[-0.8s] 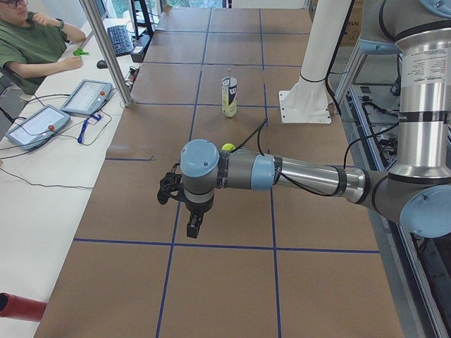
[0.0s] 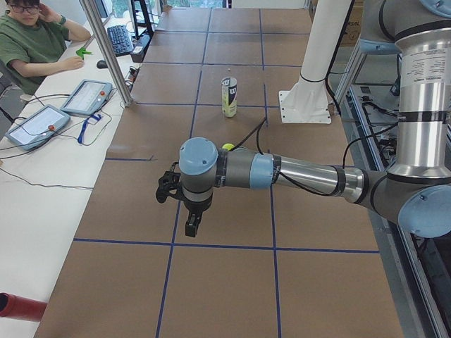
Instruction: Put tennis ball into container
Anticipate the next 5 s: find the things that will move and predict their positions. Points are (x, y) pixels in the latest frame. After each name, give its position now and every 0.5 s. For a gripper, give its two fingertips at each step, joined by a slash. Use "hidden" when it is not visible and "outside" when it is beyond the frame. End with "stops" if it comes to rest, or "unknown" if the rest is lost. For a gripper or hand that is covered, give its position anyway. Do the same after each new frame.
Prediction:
yellow tennis ball: (228, 151) hidden hidden hidden hidden (228, 151) (228, 151) (227, 142) (225, 131) (224, 114) (225, 88)
black robot gripper: (190, 236)/(192, 227) (190, 215)/(193, 207) (189, 195)/(193, 187) (196, 178)/(200, 171) (212, 166)/(215, 159) (229, 154)/(229, 147) (230, 156)/(230, 149) (228, 149)/(229, 141) (226, 138)/(227, 130) (224, 122)/(226, 114) (226, 95)/(227, 87)

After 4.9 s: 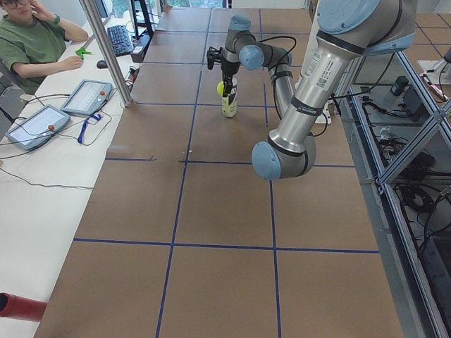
yellow tennis ball: (225, 89) (227, 81) (229, 73) (229, 78) (229, 82) stops
black robot gripper: (225, 96)/(227, 88) (228, 87)/(229, 80) (230, 79)/(230, 72) (222, 85)/(223, 78) (214, 90)/(215, 84) (202, 106)/(202, 100) (176, 159)/(172, 154) (173, 208)/(169, 204) (205, 254)/(202, 252) (206, 259)/(203, 257) (200, 255)/(197, 253)

